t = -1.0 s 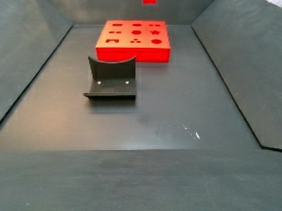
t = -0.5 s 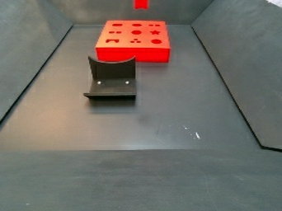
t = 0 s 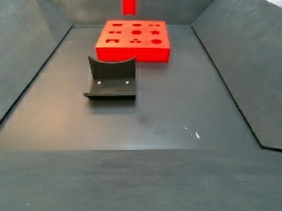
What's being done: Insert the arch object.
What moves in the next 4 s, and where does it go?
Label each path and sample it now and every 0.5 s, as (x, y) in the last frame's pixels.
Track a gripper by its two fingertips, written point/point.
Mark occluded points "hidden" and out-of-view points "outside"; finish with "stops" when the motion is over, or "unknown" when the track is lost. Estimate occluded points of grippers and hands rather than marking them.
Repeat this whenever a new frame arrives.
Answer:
red arch peg: (129, 7) (118, 12) (109, 15) (107, 16) (108, 18) (110, 21) (111, 22) (112, 24) (113, 28)
robot gripper: outside outside (99, 3)/(114, 3) (99, 3)/(114, 3) (100, 6)/(115, 6) (102, 11)/(117, 10) (103, 12)/(118, 12) (104, 15)/(119, 14) (104, 20)/(120, 19)

